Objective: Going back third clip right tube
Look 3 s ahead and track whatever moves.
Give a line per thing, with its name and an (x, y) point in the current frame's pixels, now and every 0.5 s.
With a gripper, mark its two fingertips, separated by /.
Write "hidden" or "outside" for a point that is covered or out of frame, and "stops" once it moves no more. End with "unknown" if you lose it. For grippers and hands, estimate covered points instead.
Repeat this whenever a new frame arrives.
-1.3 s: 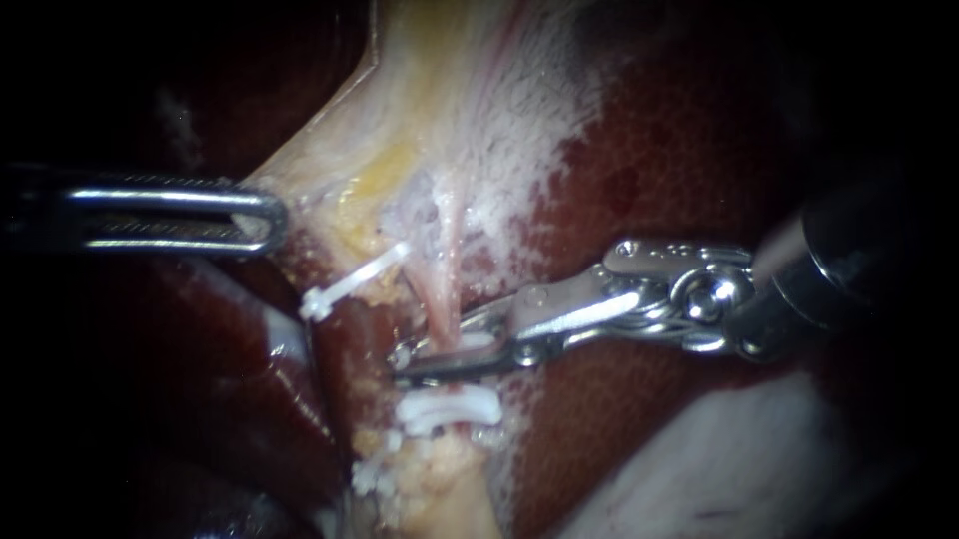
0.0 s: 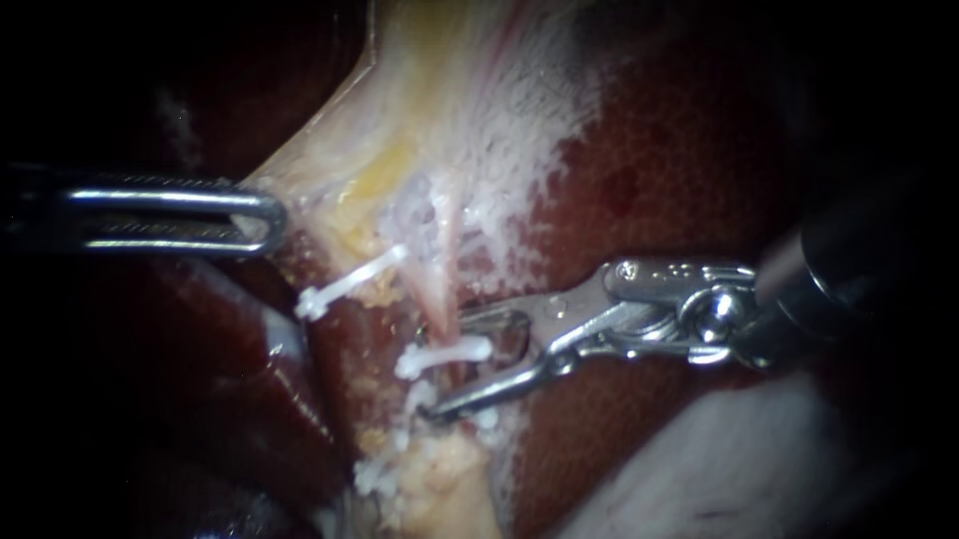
white surgical clip: (444, 355) (444, 356) (444, 358) (446, 355) (451, 351) (465, 346) (467, 345)
pale yellowish gallbladder: (402, 147) (401, 147) (400, 147) (401, 145) (405, 144) (417, 144) (422, 146)
left gripper: (285, 229)/(280, 214) (282, 229)/(278, 214) (280, 229)/(276, 214) (284, 229)/(279, 215) (300, 237)/(294, 223) (353, 267)/(345, 252) (363, 270)/(356, 255)
right gripper: (421, 334)/(423, 415) (474, 317)/(479, 406) (526, 301)/(536, 398) (556, 290)/(568, 393) (580, 282)/(593, 390) stops

